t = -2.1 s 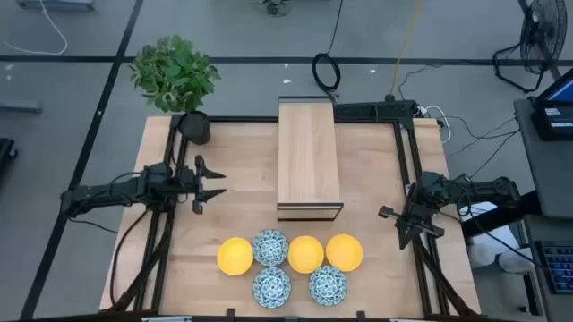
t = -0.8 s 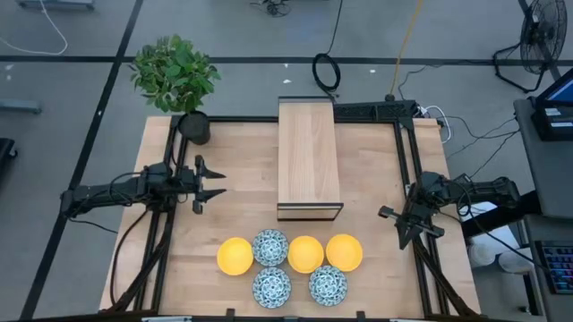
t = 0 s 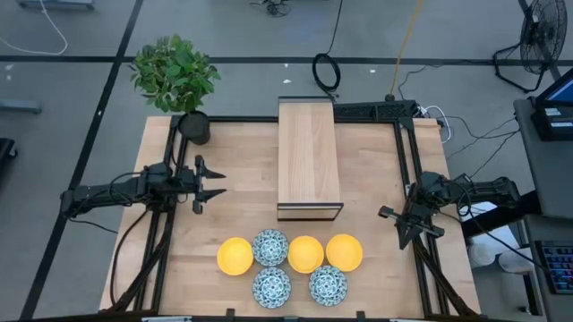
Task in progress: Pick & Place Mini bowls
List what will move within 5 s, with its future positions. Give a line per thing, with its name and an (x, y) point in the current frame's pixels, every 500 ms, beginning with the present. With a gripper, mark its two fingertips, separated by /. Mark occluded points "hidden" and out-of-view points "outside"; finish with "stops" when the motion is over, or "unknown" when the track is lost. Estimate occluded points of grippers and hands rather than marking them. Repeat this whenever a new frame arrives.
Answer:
robot's right gripper: (402, 250)/(402, 250) (402, 250)/(402, 250) (400, 249)/(400, 249) (381, 147)/(381, 147) (393, 142)/(393, 142) (393, 142)/(393, 142) (393, 142)/(393, 142) (393, 142)/(393, 142) (393, 142)/(393, 142) (385, 143)/(385, 143) (373, 203)/(373, 203)

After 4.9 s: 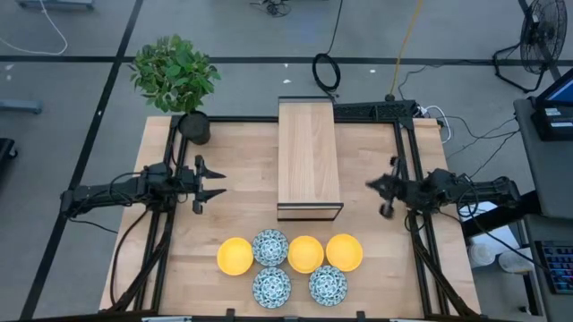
yellow mini bowl: (344, 252) (344, 252) (344, 252) (344, 252) (344, 252) (345, 251) (346, 250) (346, 250) (355, 250) (362, 241) (334, 187)
robot's right gripper: (365, 187)/(365, 187) (436, 237)/(436, 237) (401, 231)/(401, 231) (367, 197)/(366, 196) (352, 236)/(354, 223) (353, 238)/(357, 227) (352, 242)/(356, 233) (356, 239)/(358, 233) (361, 234)/(362, 234) (365, 225)/(365, 225) (341, 184)/(341, 184)

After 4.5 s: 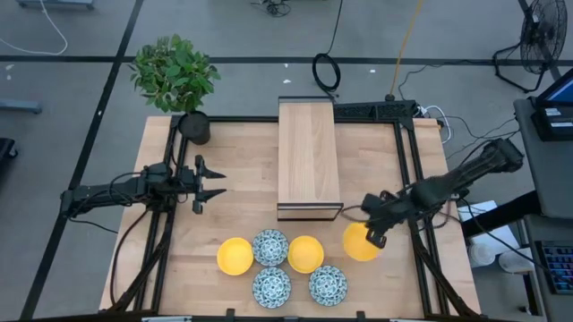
yellow mini bowl: (362, 241) (334, 187) (307, 132) (293, 102) (300, 108) (306, 115) (310, 119) stops
robot's left gripper: (227, 177)/(226, 190) (227, 177)/(226, 190) (227, 177)/(226, 190) (227, 177)/(226, 190) (227, 177)/(226, 190) (227, 177)/(226, 190) (227, 177)/(226, 190) (227, 177)/(226, 190) (226, 176)/(226, 189) (218, 170)/(215, 183) (222, 188)/(221, 198)
robot's right gripper: (365, 225)/(365, 225) (341, 184)/(341, 184) (313, 106)/(313, 106) (305, 95)/(305, 95) (321, 104)/(321, 104) (320, 108)/(323, 106) (337, 128)/(338, 120) (374, 219)/(367, 211) (366, 223)/(361, 215) stops

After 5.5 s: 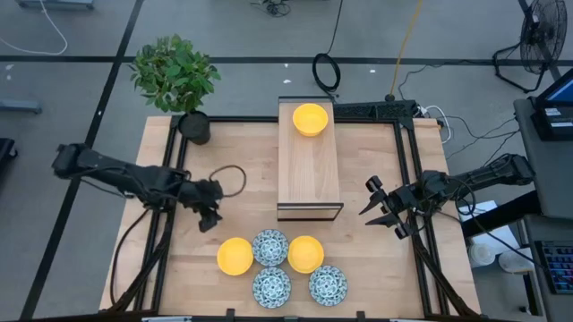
yellow mini bowl: (235, 256) (230, 249) (226, 242) (223, 232) (232, 215) stops
robot's left gripper: (222, 210)/(224, 220) (232, 230)/(231, 241) (229, 233)/(229, 244) (225, 209)/(229, 220) (242, 197)/(244, 209) (214, 193)/(220, 204) (208, 198)/(216, 207) (217, 200)/(224, 209) stops

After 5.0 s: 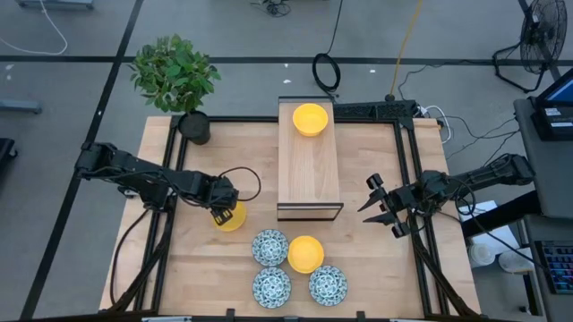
yellow mini bowl: (229, 214) (229, 214) (229, 214) (229, 214) (229, 214) (229, 214) (229, 215) (229, 215) (234, 213) (241, 210) (264, 174)
robot's left gripper: (216, 197)/(222, 206) (216, 198)/(222, 208) (219, 198)/(225, 208) (219, 198)/(225, 208) (219, 198)/(225, 208) (220, 201)/(223, 205) (222, 203)/(222, 203) (221, 202)/(222, 204) (221, 202)/(222, 204) (236, 196)/(236, 197) (255, 158)/(255, 159)

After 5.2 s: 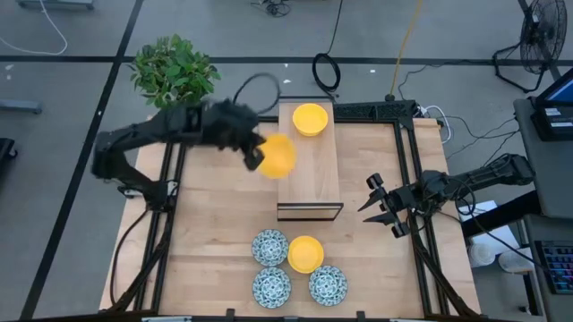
yellow mini bowl: (274, 156) (304, 118) (306, 115) (308, 112) (310, 117) stops
robot's left gripper: (267, 138)/(267, 139) (292, 103)/(292, 103) (297, 95)/(297, 95) (298, 100)/(298, 100) (297, 100)/(300, 102) (287, 88)/(290, 91) (272, 149)/(272, 155) (269, 204)/(269, 210) (227, 184)/(226, 190) (210, 170)/(210, 176) (204, 161)/(206, 167)
robot's right gripper: (364, 219)/(360, 211) (364, 219)/(360, 211) (364, 219)/(360, 211) (364, 219)/(360, 211) (364, 219)/(360, 211) (364, 219)/(360, 211) (363, 220)/(359, 211) (363, 220)/(358, 211) (350, 209)/(348, 200) (309, 238)/(309, 229) (303, 246)/(307, 239)

